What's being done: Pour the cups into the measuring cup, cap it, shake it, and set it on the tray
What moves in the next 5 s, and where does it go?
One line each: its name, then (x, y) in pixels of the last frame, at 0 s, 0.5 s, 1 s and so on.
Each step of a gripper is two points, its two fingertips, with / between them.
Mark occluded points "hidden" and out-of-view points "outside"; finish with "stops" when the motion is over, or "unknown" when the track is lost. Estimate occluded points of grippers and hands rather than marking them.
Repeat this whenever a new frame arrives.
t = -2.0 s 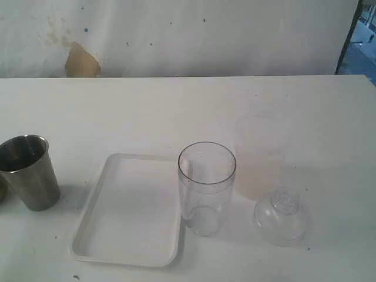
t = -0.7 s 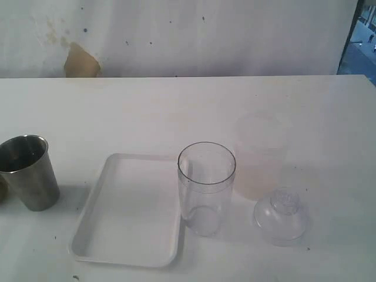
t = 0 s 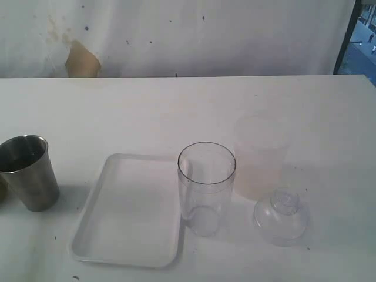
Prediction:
brown wooden cup: (0, 188) (0, 188) (0, 188) (0, 188) (0, 188) (0, 188) hidden hidden hidden hidden (89, 22)
robot's left gripper: outside outside outside outside/(5, 179) outside/(4, 181) outside/(7, 180) outside/(1, 182) outside outside outside (34, 25)/(78, 37)

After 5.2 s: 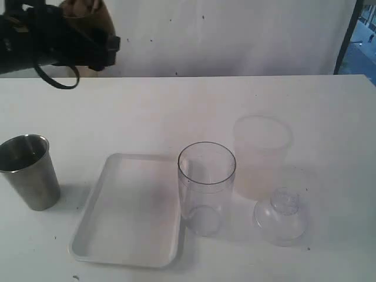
brown wooden cup: (89, 22) (167, 63) (185, 78) (198, 86) (192, 92) (194, 99) (198, 105) (195, 101) (190, 104) (191, 108) (193, 108)
brown and gold pieces: (83, 8) (166, 51) (187, 67) (201, 77) (196, 84) (199, 92) (204, 101) (201, 99) (197, 103) (198, 108) (200, 109)
robot's left gripper: (78, 27)/(119, 41) (153, 59)/(187, 83) (172, 68)/(200, 102) (184, 71)/(205, 111) (174, 74)/(197, 116) (189, 68)/(210, 115) (195, 81)/(209, 129) (192, 82)/(200, 131) (183, 83)/(189, 132) (191, 80)/(192, 130) (194, 79)/(191, 129)

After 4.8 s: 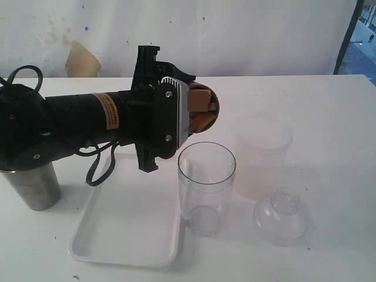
brown wooden cup: (193, 107) (193, 109) (201, 110) (201, 112) (202, 109) (204, 112) (203, 111) (202, 109) (201, 108) (200, 110) (199, 111)
brown and gold pieces: (200, 109) (200, 110) (208, 111) (208, 115) (209, 123) (209, 128) (208, 127) (206, 126) (205, 126) (203, 162) (204, 199)
robot's left gripper: (193, 79)/(191, 129) (195, 79)/(189, 128) (199, 80)/(198, 131) (203, 80)/(196, 130) (207, 81)/(192, 127) (210, 83)/(191, 126) (208, 76)/(190, 118) (209, 77)/(189, 117) (210, 78)/(188, 116) (211, 79)/(187, 115) (214, 82)/(185, 112)

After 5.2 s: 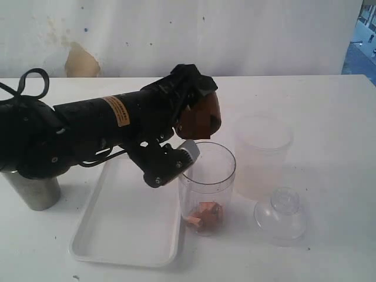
brown wooden cup: (199, 112) (207, 118) (208, 116) (212, 115) (215, 108) (214, 89) (213, 69) (214, 99) (212, 123) (212, 123) (212, 116)
robot's left gripper: (215, 84)/(186, 112) (226, 90)/(194, 116) (228, 91)/(194, 115) (236, 92)/(200, 111) (247, 99)/(209, 113) (235, 83)/(200, 102) (214, 45)/(190, 82) (234, 80)/(203, 104) (232, 108)/(200, 126) (233, 100)/(204, 120) (230, 90)/(203, 113)

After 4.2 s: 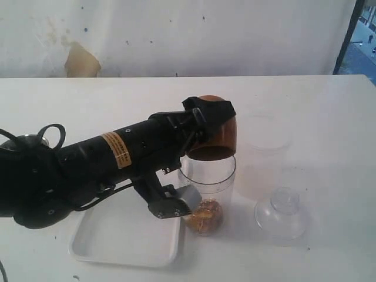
brown wooden cup: (211, 127) (212, 120) (212, 113) (212, 106) (163, 61) (114, 39) (96, 57) (126, 80) (149, 100) (146, 107) (145, 111)
robot's left gripper: (233, 108)/(203, 127) (232, 100)/(203, 121) (229, 88)/(202, 112) (227, 82)/(202, 108) (146, 25)/(179, 63) (95, 47)/(131, 59) (64, 39)/(103, 43) (118, 72)/(149, 81) (142, 98)/(172, 108) (133, 107)/(164, 117) (134, 114)/(164, 120)

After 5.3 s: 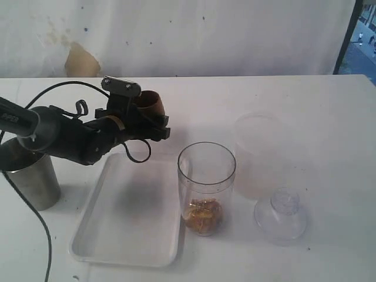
brown wooden cup: (149, 109) (150, 114) (152, 120) stops
robot's left gripper: (138, 110)/(167, 119) (140, 119)/(168, 128) (139, 117)/(169, 127) (136, 115)/(173, 127) (133, 95)/(173, 107) (123, 58)/(167, 73) (75, 33)/(130, 47) outside/(51, 106) outside/(41, 163) outside/(49, 175) outside/(54, 180)

